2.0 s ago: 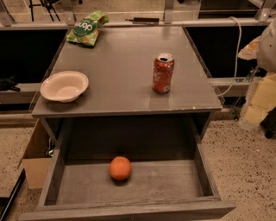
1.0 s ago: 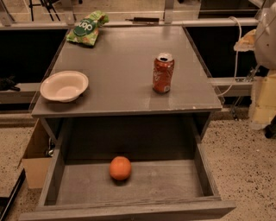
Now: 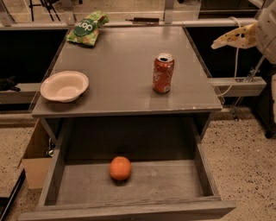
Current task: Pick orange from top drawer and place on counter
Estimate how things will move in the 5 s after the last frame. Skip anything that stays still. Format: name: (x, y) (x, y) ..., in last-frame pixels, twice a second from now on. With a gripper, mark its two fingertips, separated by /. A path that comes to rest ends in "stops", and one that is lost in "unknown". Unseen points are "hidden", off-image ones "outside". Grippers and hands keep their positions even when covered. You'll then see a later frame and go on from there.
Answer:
robot gripper: (212, 46)/(274, 122) (207, 43)/(274, 120) (198, 41)/(274, 118) (178, 60)/(274, 123) (171, 66)/(274, 124) (170, 67)/(274, 123) (170, 67)/(274, 123) (166, 66)/(272, 118) (156, 62)/(261, 102) (145, 58)/(251, 86) (128, 68)/(227, 83)

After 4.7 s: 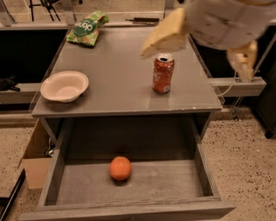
robot gripper: (142, 57)/(248, 81) (120, 74)/(216, 84) (99, 91)/(185, 87) (83, 101)/(161, 87) (94, 121)/(167, 108) (113, 154)/(185, 142) (135, 189)/(213, 171) (123, 181)/(201, 163) (91, 155)/(167, 136) (91, 155)/(166, 137) (102, 162)/(170, 148)

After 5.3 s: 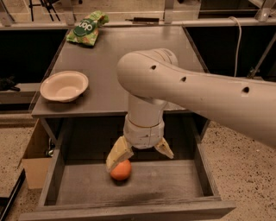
robot gripper: (109, 171)/(173, 157) (108, 171)/(172, 158) (106, 173)/(170, 159) (107, 175)/(171, 163) (105, 172)/(169, 161) (99, 175)/(160, 162) (99, 177)/(159, 163) (100, 182)/(159, 169) (101, 188)/(159, 175) (99, 184)/(155, 172) (97, 181)/(152, 170)

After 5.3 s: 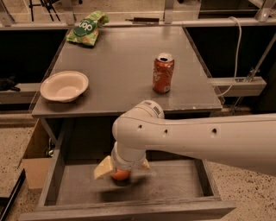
robot gripper: (95, 178)/(149, 168) (100, 188)/(155, 176) (100, 188)/(155, 176) (97, 180)/(151, 171) (97, 177)/(151, 170) (94, 172)/(147, 165) (91, 173)/(141, 164) (93, 174)/(139, 166) (99, 175)/(134, 168) (103, 175)/(130, 170) (103, 175)/(130, 170)

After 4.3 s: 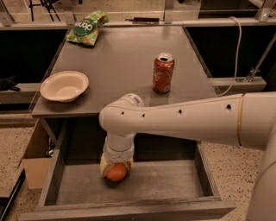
orange fruit: (116, 170) (116, 170) (119, 169) (123, 168) (126, 167) (125, 164) hidden hidden hidden (149, 148) hidden
robot gripper: (103, 175)/(130, 170) (103, 175)/(130, 170) (105, 175)/(133, 169) (108, 174)/(138, 169) (111, 173)/(142, 168) (110, 170)/(141, 165) (119, 166)/(150, 162) (129, 162)/(161, 158) (131, 159)/(164, 155) (131, 155)/(165, 151) (130, 146)/(164, 142)

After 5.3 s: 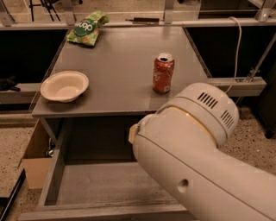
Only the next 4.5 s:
robot gripper: (130, 139)/(164, 135) (113, 134)/(148, 130) (103, 129)/(137, 126) (95, 125)/(130, 122) (88, 120)/(122, 117) (104, 107)/(136, 104) (119, 94)/(149, 91) (103, 89)/(135, 86) (105, 92)/(137, 88) (100, 92)/(133, 88)

